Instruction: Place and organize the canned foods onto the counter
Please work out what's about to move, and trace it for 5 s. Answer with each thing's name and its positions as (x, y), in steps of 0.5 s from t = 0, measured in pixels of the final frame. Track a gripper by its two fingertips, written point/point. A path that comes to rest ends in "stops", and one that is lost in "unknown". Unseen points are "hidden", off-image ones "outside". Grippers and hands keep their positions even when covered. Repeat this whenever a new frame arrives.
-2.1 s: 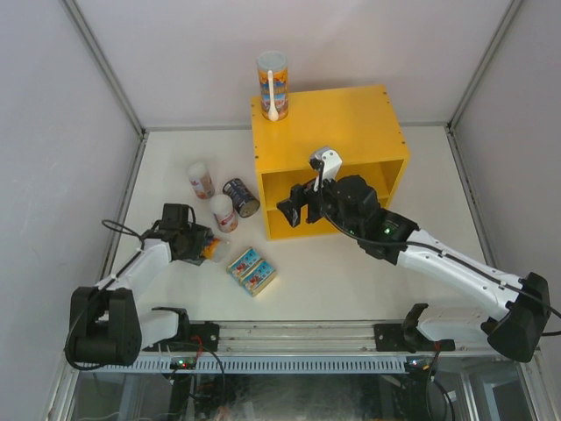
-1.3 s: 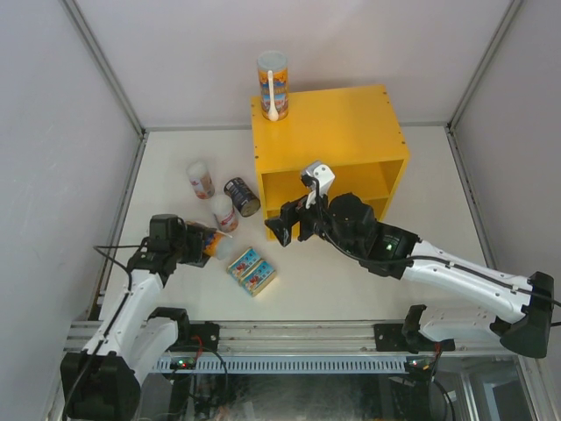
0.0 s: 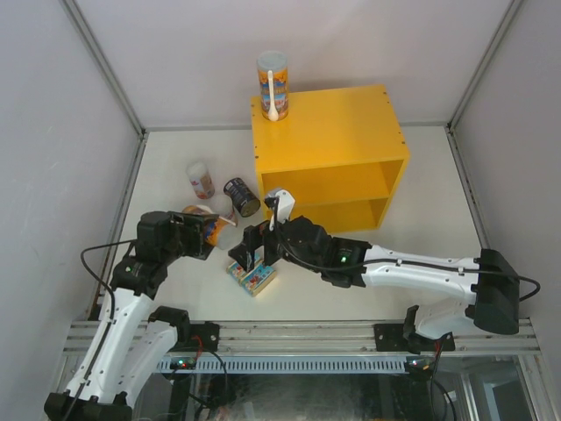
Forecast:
tall orange can with grey lid: (210, 227) (215, 232) (218, 233) (218, 233) (218, 230) (217, 226) (217, 223) (220, 223) (227, 228) (244, 233) (273, 245)
robot's left gripper: (217, 237)/(217, 217) (221, 242)/(221, 222) (224, 244)/(224, 224) (225, 244)/(224, 224) (225, 241)/(223, 220) (224, 236)/(222, 216) (227, 231)/(224, 211) (231, 232)/(229, 212) (236, 237)/(233, 215) (237, 242)/(235, 220) (239, 240)/(237, 218)
robot's right gripper: (230, 253)/(256, 238) (222, 252)/(249, 238) (220, 255)/(246, 241) (214, 252)/(239, 239) (217, 250)/(235, 241) (215, 247)/(234, 236) (218, 243)/(238, 231) (224, 243)/(243, 231) (231, 243)/(250, 231) (240, 244)/(259, 232) (258, 252)/(277, 241)

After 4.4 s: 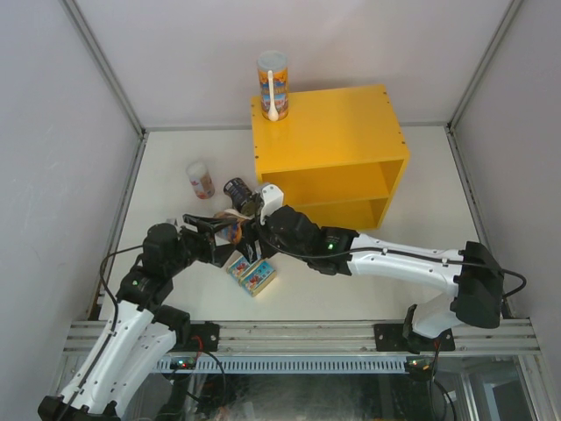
tall orange can with grey lid: (240, 232) (271, 244) (287, 252) (304, 260) (309, 261) (310, 261) (311, 263) (312, 264) hidden (300, 252) (298, 218)
robot's left gripper: (237, 242)/(234, 219) (239, 241)/(236, 219) (241, 242)/(238, 220) (241, 240)/(239, 219) (234, 247)/(240, 228) (223, 250)/(234, 234) (219, 252)/(231, 237) stops
robot's right gripper: (239, 244)/(258, 232) (255, 250)/(274, 238) (276, 257)/(296, 245) (296, 262)/(316, 251) (299, 261)/(319, 251) (297, 262)/(319, 251) (293, 260)/(318, 250) (295, 260)/(317, 252) (298, 268)/(319, 257) (284, 251)/(306, 237) (284, 218)/(310, 200)

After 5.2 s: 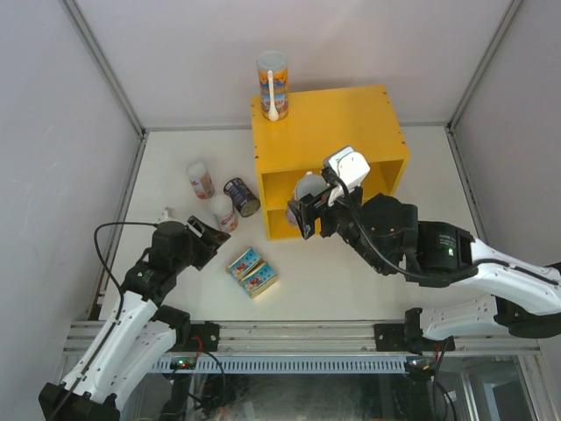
tall orange can with grey lid: (306, 200) (335, 154) (340, 116) (313, 122) (291, 127) (283, 127) (280, 124) stops
robot's left gripper: (216, 250)/(228, 236) (216, 249)/(227, 235) (217, 246)/(228, 232) (216, 237)/(228, 222) (215, 235)/(227, 221) (214, 236)/(226, 221) (213, 236)/(226, 221) (212, 236)/(225, 220) (211, 236)/(225, 219) (208, 237)/(222, 218) (204, 231)/(218, 208)
robot's right gripper: (293, 198)/(321, 181) (322, 143)/(353, 132) (328, 102)/(358, 93) (297, 100)/(324, 89) (271, 117)/(296, 104) (265, 115)/(291, 102) (261, 112)/(286, 99) (256, 106)/(285, 92) (255, 102)/(287, 88) (259, 96)/(293, 80) (282, 123)/(318, 105)

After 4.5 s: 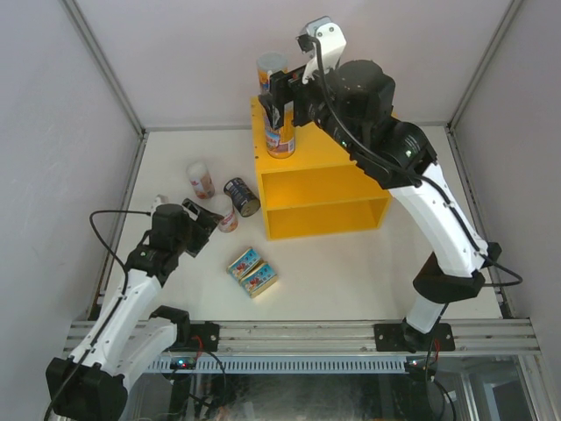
small white and red can: (224, 213) (224, 213) (224, 213) (224, 213) (224, 213) (224, 214) (223, 216) (221, 221) (219, 225) (230, 238) (262, 250)
robot's left gripper: (207, 237)/(220, 217) (204, 231)/(219, 207) (203, 221)/(222, 200) (201, 217)/(224, 199) (206, 212)/(230, 198) (210, 214)/(233, 202) (212, 214)/(233, 205) (210, 221)/(230, 213) (206, 222)/(226, 214) (214, 235)/(237, 232) (247, 247)/(271, 253)
robot's right gripper: (261, 96)/(295, 80) (286, 128)/(321, 110) (311, 153)/(346, 137) (311, 153)/(345, 137) (315, 148)/(349, 133) (312, 147)/(345, 132) (312, 147)/(344, 133) (310, 151)/(342, 137) (313, 151)/(345, 139) (343, 148)/(376, 140) (375, 163)/(408, 159)

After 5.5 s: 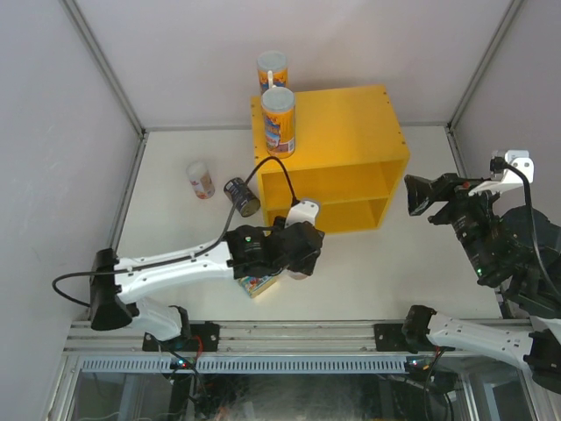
small white and red can: (297, 263) (311, 264) (324, 265) (330, 265) stops
robot's left gripper: (289, 249)/(312, 258) (322, 252)/(343, 263) (324, 252)/(345, 263) (325, 251)/(347, 264) (325, 241)/(349, 254) (278, 214)/(307, 220) (206, 216)/(233, 206) (186, 208)/(211, 191) (182, 179)/(205, 161) (182, 177)/(204, 160) (186, 180)/(208, 163)
robot's right gripper: (406, 175)/(439, 175) (407, 182)/(440, 181) (404, 185)/(438, 184) (401, 188)/(436, 187) (397, 191)/(433, 190) (371, 212)/(406, 206) (337, 243)/(371, 231) (345, 247)/(378, 236) (358, 249)/(389, 238) (354, 244)/(385, 234) (351, 243)/(381, 233)

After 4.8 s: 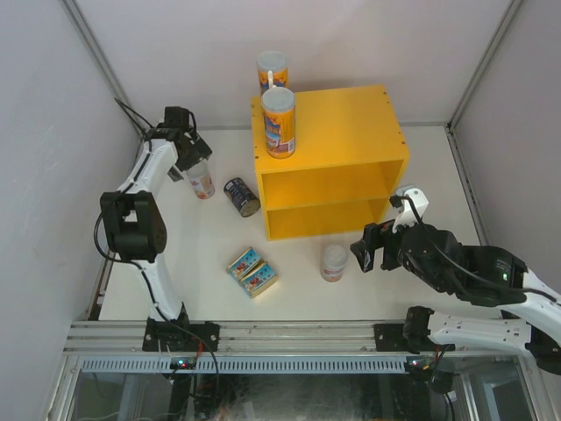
small white and red can: (201, 181) (201, 181) (202, 182) (205, 187) (214, 208) (223, 229) (249, 257) (281, 266) (296, 267) (299, 270) (302, 273)
robot's left gripper: (183, 177)/(205, 160) (189, 181)/(210, 165) (193, 180)/(209, 169) (193, 185)/(209, 174) (193, 193)/(212, 182) (204, 221)/(226, 213) (233, 250)/(256, 251) (278, 257)/(301, 265) (299, 253)/(320, 264) (296, 263)/(316, 274) (296, 264)/(316, 275)
robot's right gripper: (352, 245)/(382, 234) (351, 242)/(380, 232) (350, 241)/(380, 231) (351, 241)/(380, 231) (356, 241)/(385, 230) (357, 235)/(387, 224) (359, 234)/(389, 223) (372, 237)/(402, 227) (375, 241)/(405, 233) (372, 245)/(401, 237) (366, 248)/(396, 239)

